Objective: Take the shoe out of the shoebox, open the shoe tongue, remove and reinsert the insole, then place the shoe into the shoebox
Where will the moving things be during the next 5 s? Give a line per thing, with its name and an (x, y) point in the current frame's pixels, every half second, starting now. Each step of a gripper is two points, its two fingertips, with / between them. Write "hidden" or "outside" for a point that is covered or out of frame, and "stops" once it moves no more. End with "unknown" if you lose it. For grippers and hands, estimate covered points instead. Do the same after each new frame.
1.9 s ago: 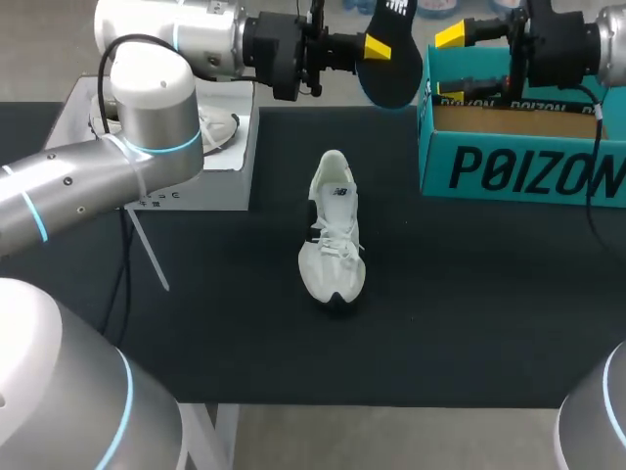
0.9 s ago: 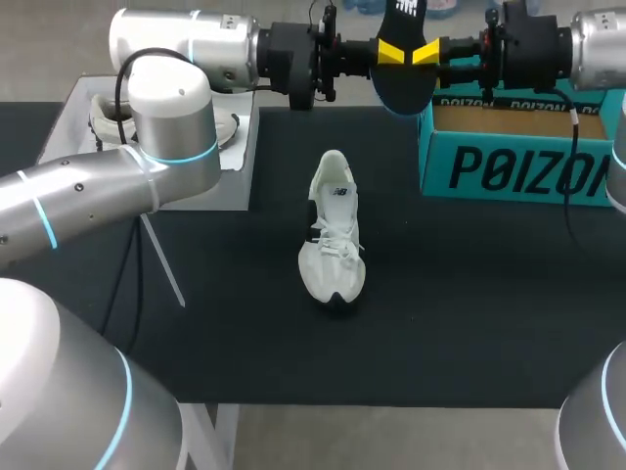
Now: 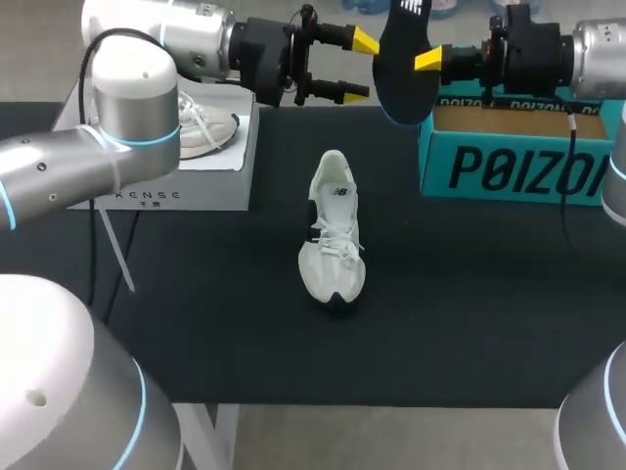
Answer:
black insole: (407, 52) (402, 56) (402, 52) (391, 50) (380, 48) (373, 47) (367, 42) (359, 44) (350, 46) (345, 51) (342, 62)
robot's left gripper: (377, 53)/(371, 90) (312, 64)/(290, 106) (263, 99)/(236, 139) (204, 114)/(177, 152) (177, 114)/(154, 155) stops
robot's right gripper: (415, 65)/(415, 68) (411, 68)/(411, 71) (411, 63)/(411, 65) (403, 64)/(403, 66) (390, 62)/(390, 64) (382, 61)/(382, 62) (377, 55)/(377, 56) (367, 61)/(367, 61) (354, 64)/(355, 64) (355, 65)/(355, 65) (347, 86)/(348, 87)

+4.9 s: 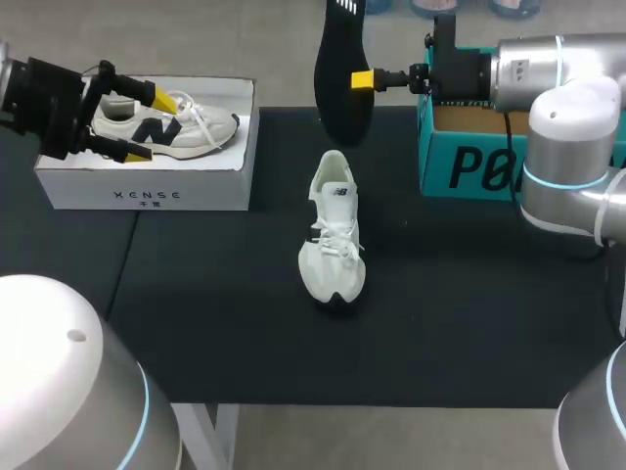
black insole: (343, 59) (335, 76) (337, 92) (334, 104) (334, 112) (334, 120) (333, 125) (333, 142) (333, 156) (334, 166) (334, 175)
robot's right gripper: (351, 82)/(352, 83) (341, 101)/(342, 101) (342, 117)/(342, 117) (337, 125)/(338, 125) (339, 134)/(339, 134) (340, 136)/(341, 136) (338, 142)/(339, 142) (338, 161)/(340, 161) (342, 181)/(343, 181) (340, 159)/(344, 160) (343, 181)/(344, 181)

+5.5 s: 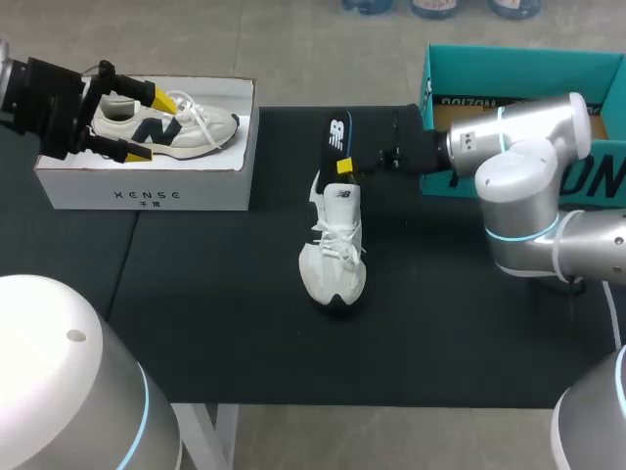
black insole: (335, 184) (334, 196) (334, 208) (333, 221) (333, 230) (333, 233) stops
robot's right gripper: (337, 169)/(343, 170) (337, 179)/(338, 179) (333, 184)/(338, 185) (332, 174)/(333, 175) (334, 183)/(338, 184) (334, 173)/(335, 173) (331, 183)/(334, 183) (320, 188)/(342, 189) (321, 185)/(327, 185) (329, 194)/(330, 194) (328, 185)/(342, 185)

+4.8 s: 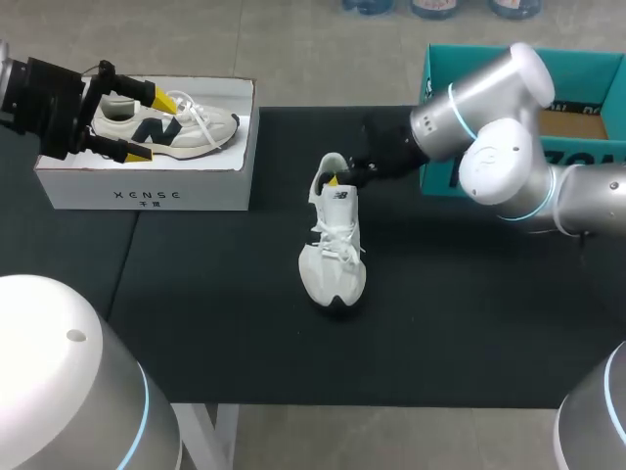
robot's right gripper: (330, 191)/(336, 192) (325, 177)/(353, 178) (338, 163)/(351, 161) (346, 165)/(346, 165) (338, 175)/(339, 175) (339, 183)/(339, 183) (339, 188)/(339, 188) (341, 206)/(341, 206) (334, 213)/(334, 213) (335, 192)/(335, 192) (334, 200)/(335, 200)

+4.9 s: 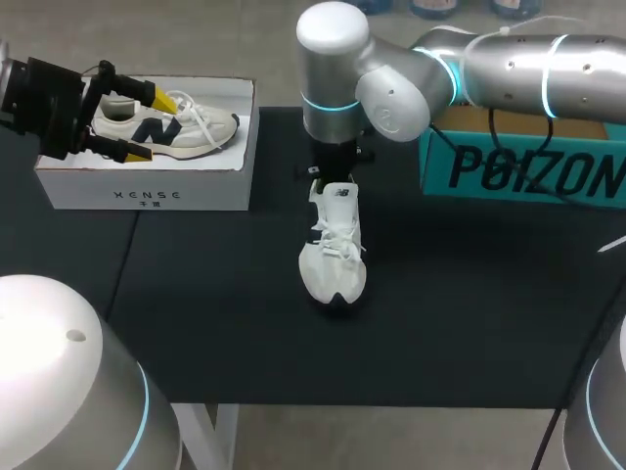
robot's right gripper: (335, 201)/(335, 201) (333, 195)/(334, 194) (336, 190)/(336, 190) (342, 198)/(342, 198) (338, 200)/(339, 200) (324, 205)/(355, 203) (313, 207)/(358, 205) (318, 194)/(350, 194) (340, 204)/(340, 204) (329, 194)/(329, 194) (335, 192)/(335, 191)

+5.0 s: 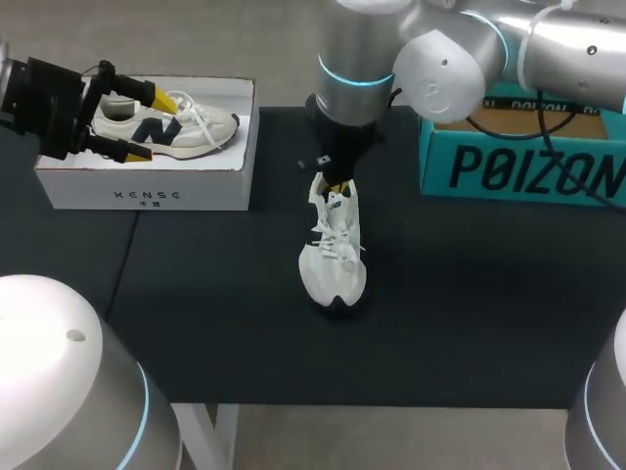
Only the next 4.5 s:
white sneaker: (333, 236) (333, 236) (333, 236) (333, 236) (333, 235) (331, 227) (327, 213) (329, 197) (334, 180) (373, 133)
black insole: (333, 239) (333, 239) (333, 239) (333, 239) (333, 238) (331, 231) (329, 217) (331, 201) (335, 185) (375, 138)
robot's right gripper: (335, 192)/(335, 191) (344, 161)/(345, 161) (334, 169)/(336, 156) (336, 161)/(336, 145) (336, 183)/(337, 159) (336, 174)/(337, 168) (354, 161)/(356, 155) (362, 127)/(365, 122) (368, 125)/(371, 119) (426, 75)/(431, 70)

